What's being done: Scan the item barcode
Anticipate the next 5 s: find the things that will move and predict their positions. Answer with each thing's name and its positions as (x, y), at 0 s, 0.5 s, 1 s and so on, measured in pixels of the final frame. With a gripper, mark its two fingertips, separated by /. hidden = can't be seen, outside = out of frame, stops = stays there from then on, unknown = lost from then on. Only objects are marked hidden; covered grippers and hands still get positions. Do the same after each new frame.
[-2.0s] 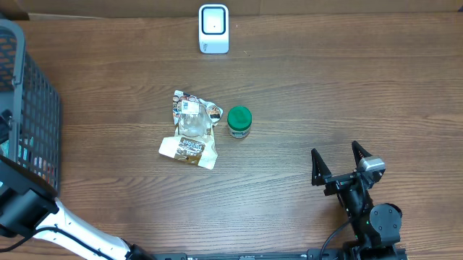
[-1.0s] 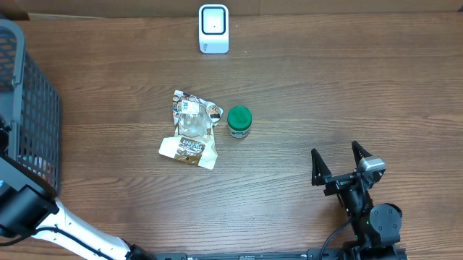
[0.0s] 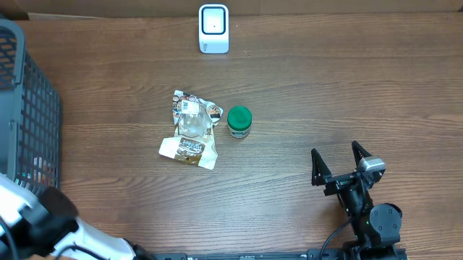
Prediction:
teal wipes packet: hidden (106, 58) (224, 88) (268, 110) (266, 129) stops
robot's left gripper: outside (110, 46)/(110, 46) (232, 80)/(232, 80) (271, 97)/(274, 97) (253, 108)/(286, 105) (178, 63)/(218, 53) outside/(37, 50) outside outside/(4, 150) (3, 184)/(29, 157) (17, 180)/(41, 159)

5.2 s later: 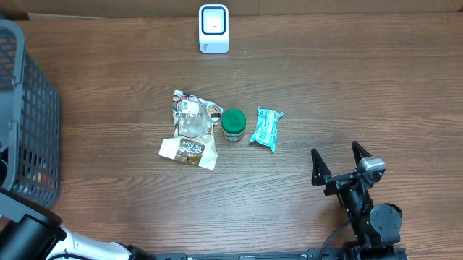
small orange tissue pack: (40, 178) (37, 180) (8, 171) hidden (116, 62) (144, 93) (153, 108) (156, 117) stops
robot's left gripper: (19, 176)/(36, 161) (27, 170)/(28, 169) outside outside (90, 36)/(90, 36) (141, 75)/(142, 75) (152, 106)/(158, 105) (133, 98)/(167, 95) (87, 43)/(134, 34) outside outside

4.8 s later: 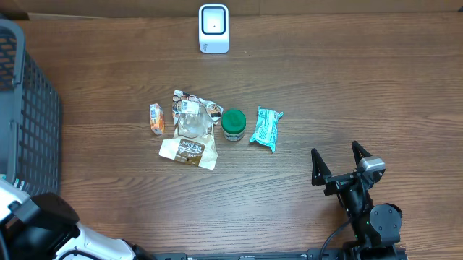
small teal tissue pack: (11, 183) hidden hidden hidden hidden (11, 166) (11, 166) (11, 166) hidden hidden hidden
robot's left gripper: outside outside/(10, 163) (3, 189)/(15, 172) (9, 189)/(16, 180) (13, 186)/(13, 186) outside outside outside (11, 171)/(22, 158) (15, 171)/(15, 170) (8, 167)/(8, 167)

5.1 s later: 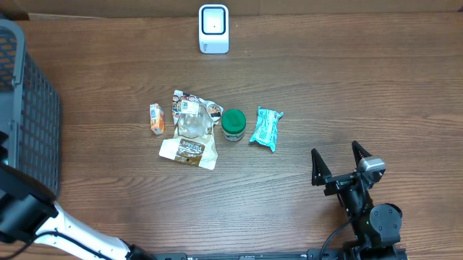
small teal tissue pack: hidden hidden (131, 98) (165, 130) stops
robot's left gripper: (0, 161)/(0, 161) outside (141, 92)/(141, 92) (167, 127)/(170, 127) (152, 114)/(175, 111) (39, 97)/(84, 75) (1, 115)/(44, 85) stops
robot's right gripper: (316, 150)/(352, 143) (316, 150)/(352, 143) (316, 150)/(352, 143) (316, 150)/(352, 143) (316, 150)/(352, 143) (316, 150)/(352, 143) (316, 150)/(352, 143) (316, 150)/(352, 143) (316, 150)/(352, 143) (314, 151)/(346, 144) (310, 163)/(341, 152)

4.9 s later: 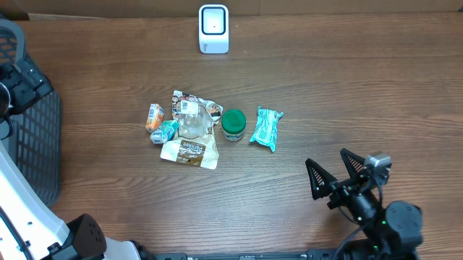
teal wipes packet: (266, 129) (266, 129) (266, 129) (266, 129) (266, 129) (266, 129) (266, 130) (272, 136) (278, 142) stops
robot's right gripper: (310, 161)/(341, 151) (301, 154)/(332, 147) (272, 136)/(294, 140) (266, 135)/(288, 140) (252, 122)/(281, 124) (257, 126)/(265, 128) (254, 128)/(259, 131) (277, 138)/(283, 142) (287, 114)/(301, 117) (289, 127)/(311, 133) (278, 138)/(294, 142)

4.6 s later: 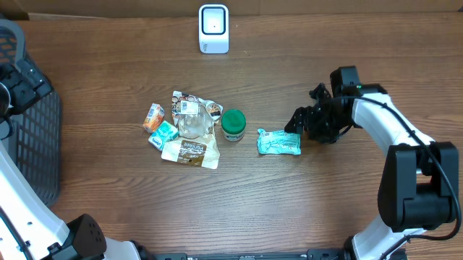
teal wipes packet: (279, 142) (278, 141) (277, 139) (270, 125) (257, 111) (245, 100) hidden (218, 11) (216, 15) (218, 11) hidden
robot's right gripper: (287, 131)/(308, 136) (278, 138)/(291, 142) (286, 145)/(286, 145) (294, 114)/(294, 114) (269, 108)/(269, 108) (248, 56)/(248, 56) (228, 6)/(228, 6) (221, 12)/(221, 12) (221, 12)/(221, 12) (226, 13)/(226, 13) (300, 33)/(300, 33)

